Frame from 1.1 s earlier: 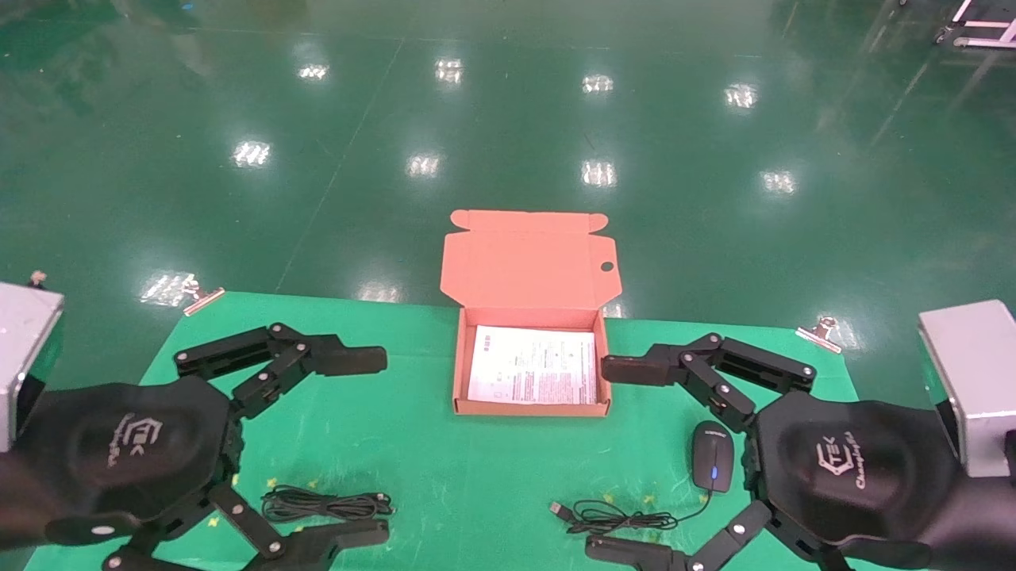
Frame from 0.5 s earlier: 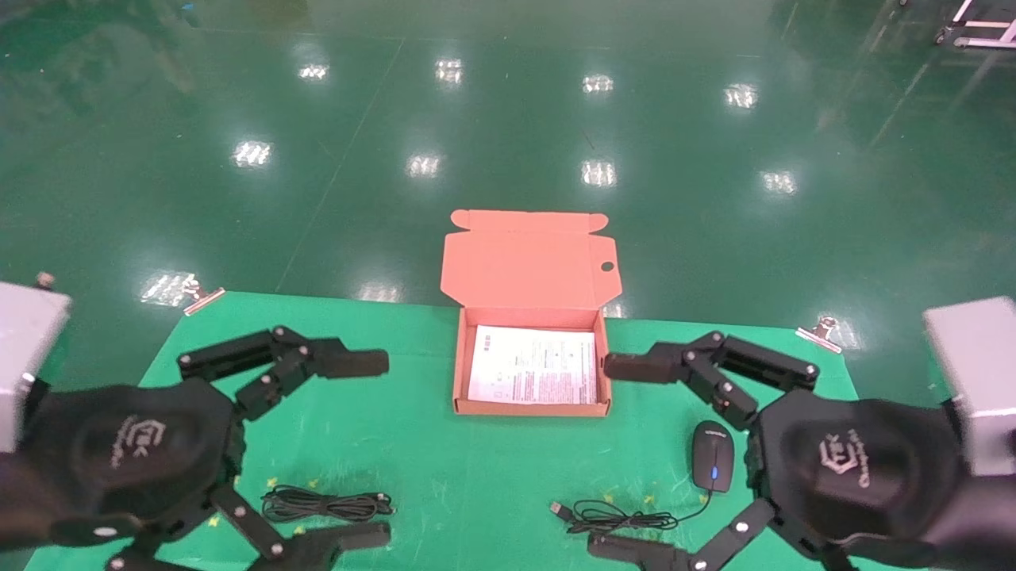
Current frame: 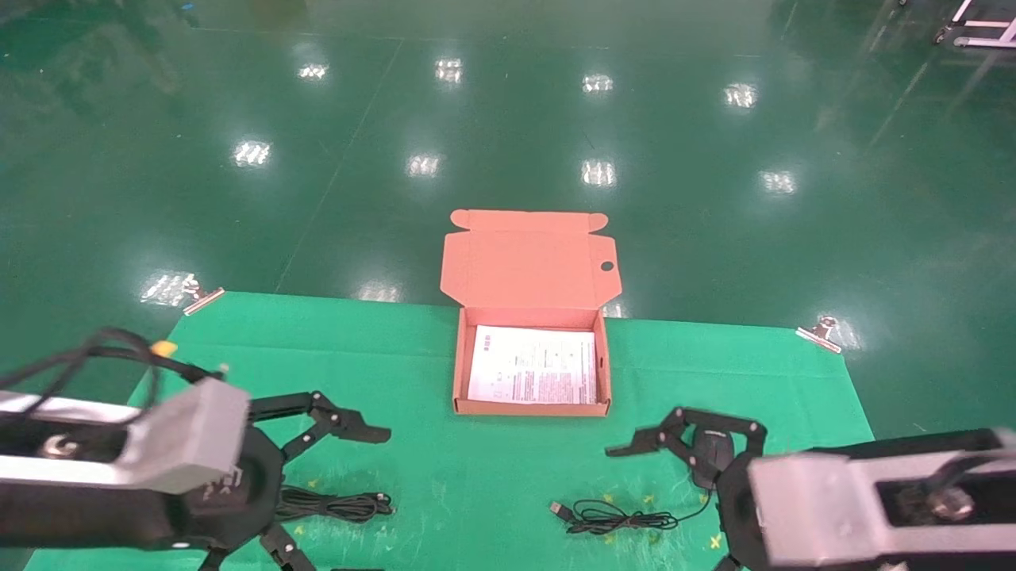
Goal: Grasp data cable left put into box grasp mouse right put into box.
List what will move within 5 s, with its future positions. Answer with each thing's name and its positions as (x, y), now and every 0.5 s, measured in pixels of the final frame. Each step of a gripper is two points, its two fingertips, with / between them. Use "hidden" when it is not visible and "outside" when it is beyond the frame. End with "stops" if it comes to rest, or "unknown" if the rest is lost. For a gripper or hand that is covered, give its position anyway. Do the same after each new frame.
black coiled data cable: (327, 504) (327, 504) (327, 504) (327, 504) (327, 504) (327, 504) (327, 505) (326, 508) (334, 424) (347, 283) (358, 180)
black wired mouse: (711, 457) (711, 457) (711, 457) (711, 457) (711, 457) (711, 457) (711, 457) (711, 457) (673, 388) (610, 275) (555, 204)
robot's left gripper: outside/(382, 461) (328, 554)/(352, 469) (314, 548)/(335, 476) (324, 552)/(332, 486) (327, 546)/(328, 484) (329, 542)/(329, 486) (332, 533)/(333, 497) (334, 522)/(334, 509) (331, 466)/(331, 458) (341, 301)/(340, 294) (365, 193)/(363, 185)
robot's right gripper: outside/(615, 480) outside/(665, 499) outside/(674, 507) outside/(667, 519) (669, 569)/(654, 504) (664, 565)/(652, 504) (660, 556)/(651, 516) (656, 542)/(653, 529) (673, 467)/(673, 462) (655, 252)/(656, 248) (560, 131)/(561, 127)

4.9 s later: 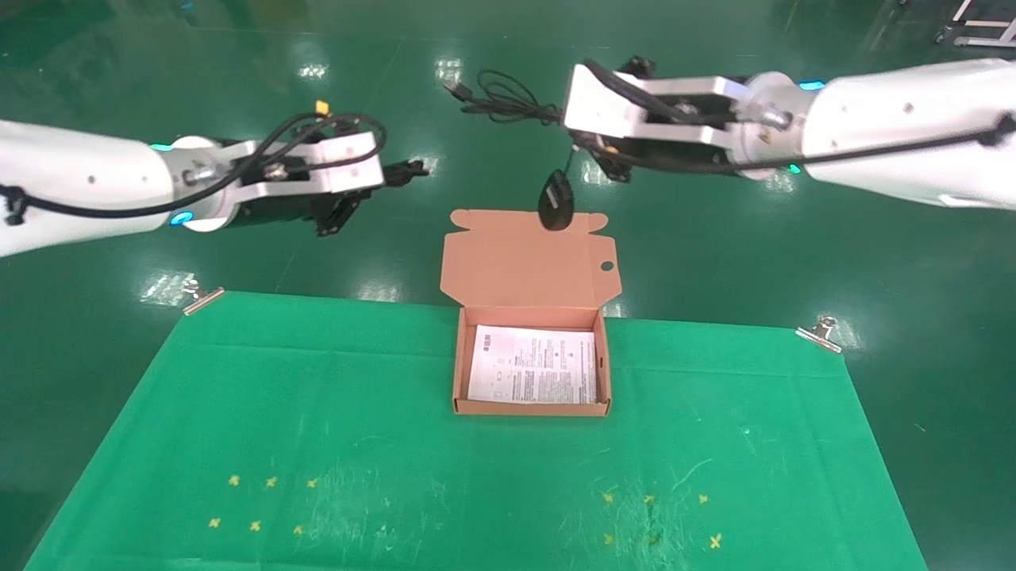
black coiled data cable: (356, 181) (365, 178) (324, 255) (308, 266) (302, 270) (335, 282) (449, 308) (517, 339) (535, 359) (535, 369) (537, 371)
black wired mouse: (556, 200) (554, 219) (535, 298) (500, 343) (497, 382) stops
robot's left gripper: (362, 207)/(361, 200) (364, 195)/(363, 188) (323, 264)/(322, 257) (300, 283)/(299, 276) (300, 284)/(299, 277) (340, 299)/(339, 292) (445, 320)/(446, 313) (509, 342)/(510, 336) (523, 351)/(524, 344) (510, 347)/(513, 332) (459, 263)/(456, 224)
robot's right gripper: (573, 144)/(574, 140) (539, 136)/(540, 132) (522, 217)/(523, 213) (495, 279)/(496, 275) (531, 340)/(532, 336) (551, 352)/(553, 346) (612, 330)/(621, 307) (663, 343)/(682, 297) (678, 359)/(702, 303) (678, 357)/(702, 300) (681, 286)/(706, 223)

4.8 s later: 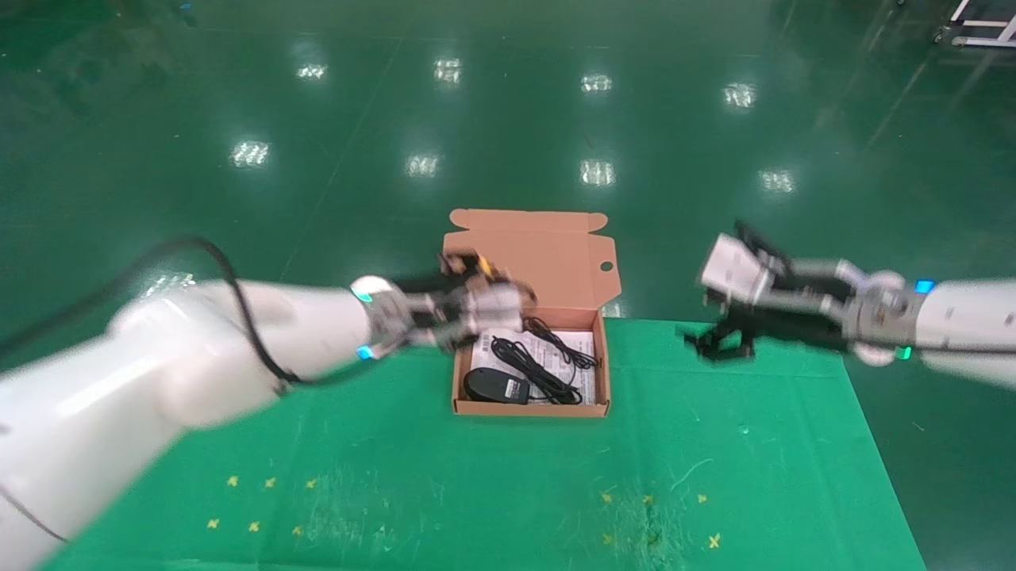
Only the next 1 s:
robot's left gripper: (482, 305)/(483, 277) (434, 244)/(424, 191) (426, 327)/(406, 269)
robot's right gripper: (680, 320)/(705, 261) (676, 274)/(699, 207) (641, 334)/(664, 268)

